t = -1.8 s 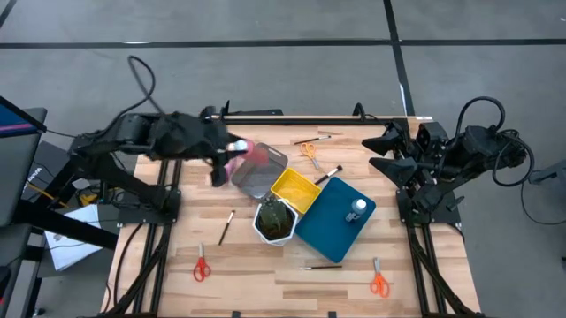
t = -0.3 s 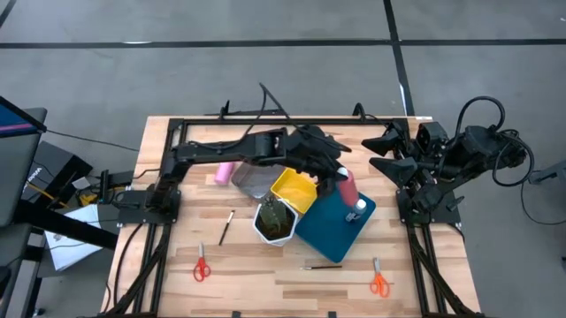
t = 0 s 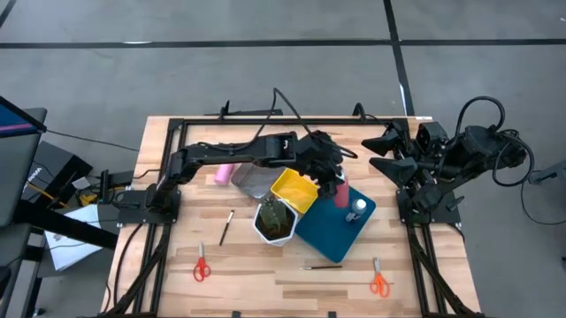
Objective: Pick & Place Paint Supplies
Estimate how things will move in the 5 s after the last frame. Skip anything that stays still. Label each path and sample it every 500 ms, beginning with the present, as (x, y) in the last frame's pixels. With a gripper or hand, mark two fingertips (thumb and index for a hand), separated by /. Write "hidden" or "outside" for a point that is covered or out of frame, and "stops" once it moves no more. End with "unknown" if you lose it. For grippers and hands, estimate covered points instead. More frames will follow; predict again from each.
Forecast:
robot's left gripper: (341, 175)/(342, 181) (336, 177)/(338, 183) (337, 179)/(339, 185) (335, 182)/(337, 188) (331, 183)/(333, 189) (331, 181)/(335, 193) (333, 177)/(337, 191) (325, 152)/(331, 165) (288, 97)/(298, 108) (237, 90)/(249, 99) (213, 114)/(225, 123)
robot's right gripper: (371, 160)/(363, 144) (370, 156)/(362, 140) (368, 154)/(362, 138) (369, 153)/(362, 137) (369, 153)/(362, 137) (369, 153)/(362, 137) (369, 153)/(362, 138) (370, 152)/(363, 136) (372, 150)/(365, 133) stops

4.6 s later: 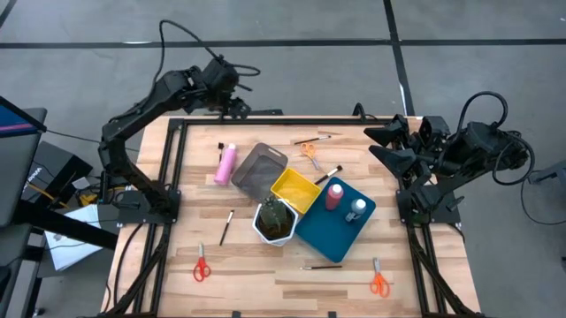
pink paint bottle: (225, 165) (225, 165) (225, 165) (225, 165) (227, 165) (227, 165) (227, 163) (224, 153) (229, 140) (240, 145) (247, 157)
robot's left gripper: (229, 96)/(241, 105) (210, 122)/(222, 129) (213, 169)/(224, 173) (215, 175)/(228, 180) (215, 175)/(228, 180) (216, 177)/(227, 182) (217, 176)/(226, 180) (217, 168)/(225, 171) (224, 153)/(231, 158) (233, 152)/(238, 161) (238, 169)/(241, 180)
robot's right gripper: (370, 147)/(365, 131) (370, 146)/(365, 130) (370, 146)/(365, 130) (369, 143)/(365, 128) (369, 141)/(365, 127) (369, 141)/(365, 127) (369, 141)/(365, 127) (368, 139)/(365, 125) (341, 131)/(341, 121) (306, 131)/(308, 118) (283, 141)/(281, 126)

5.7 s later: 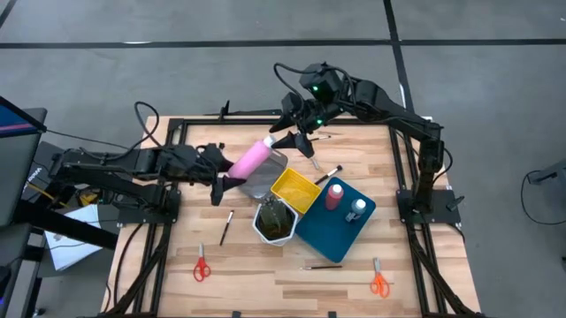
pink paint bottle: (250, 160) (251, 158) (251, 157) (251, 157) (261, 142) (285, 167) (311, 203) (319, 225) (328, 227) (340, 221) (337, 214)
robot's left gripper: (244, 169)/(246, 179) (245, 167)/(247, 177) (245, 167)/(247, 177) (245, 164)/(248, 176) (231, 162)/(235, 176) (218, 155)/(224, 169) (218, 153)/(224, 168) (218, 154)/(224, 168) (219, 154)/(224, 168) (219, 155)/(225, 169) (224, 156)/(230, 170)
robot's right gripper: (273, 147)/(271, 132) (269, 146)/(267, 132) (268, 144)/(267, 134) (268, 143)/(267, 137) (274, 129)/(273, 123) (324, 145)/(324, 139) (337, 189)/(338, 182) (320, 222)/(322, 214) (344, 216)/(348, 209) (341, 212)/(345, 206) (339, 208)/(342, 202)

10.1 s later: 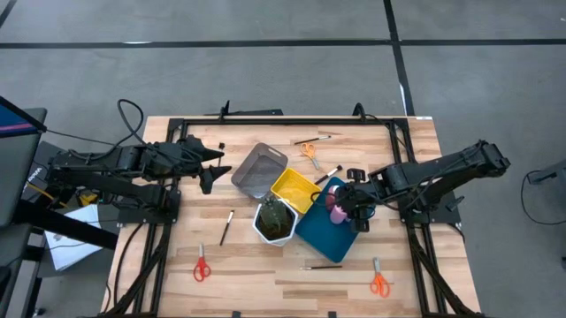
robot's left gripper: (225, 154)/(231, 167) (225, 154)/(231, 167) (227, 151)/(233, 165) (229, 148)/(234, 162) (227, 140)/(234, 154) (214, 115)/(226, 124) (213, 92)/(226, 101) (212, 83)/(223, 94) (226, 82)/(236, 93) (227, 76)/(237, 87) (227, 76)/(237, 86)
robot's right gripper: (343, 211)/(343, 200) (342, 206)/(342, 194) (351, 166)/(355, 157) (359, 161)/(362, 153) (361, 149)/(367, 142) (381, 100)/(390, 94) (362, 98)/(370, 92) (349, 89)/(355, 82) (342, 79)/(346, 72) (331, 98)/(334, 92) (333, 123)/(335, 120)

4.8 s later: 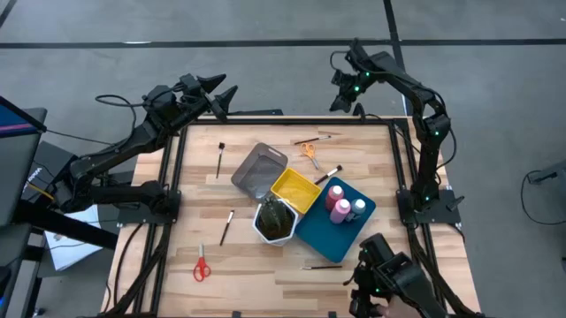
thin black paintbrush: (312, 140) (312, 140) (312, 140) (312, 140) (312, 140) (312, 140) (312, 140) (312, 138) (312, 136) (313, 138) (315, 123)
human hand: (376, 308)/(395, 297) (371, 314)/(402, 300) (378, 311)/(407, 293) (378, 307)/(404, 289) (377, 303)/(402, 284) (377, 302)/(402, 284) (376, 302)/(400, 284) (376, 301)/(399, 286) (376, 301)/(398, 289) (377, 301)/(398, 292) (386, 307)/(409, 299)
robot's left gripper: (226, 76)/(237, 86) (228, 77)/(238, 88) (220, 74)/(230, 85) (222, 76)/(231, 89) (223, 78)/(231, 91) (222, 80)/(231, 93) stops
robot's right gripper: (330, 111)/(332, 107) (331, 130)/(333, 127) (331, 136)/(331, 132) (329, 135)/(329, 131) (330, 136)/(329, 131) (330, 136)/(329, 131) (329, 135)/(328, 130) (329, 141)/(329, 137) (328, 139)/(328, 138) (331, 141)/(331, 141) (332, 130)/(332, 130)

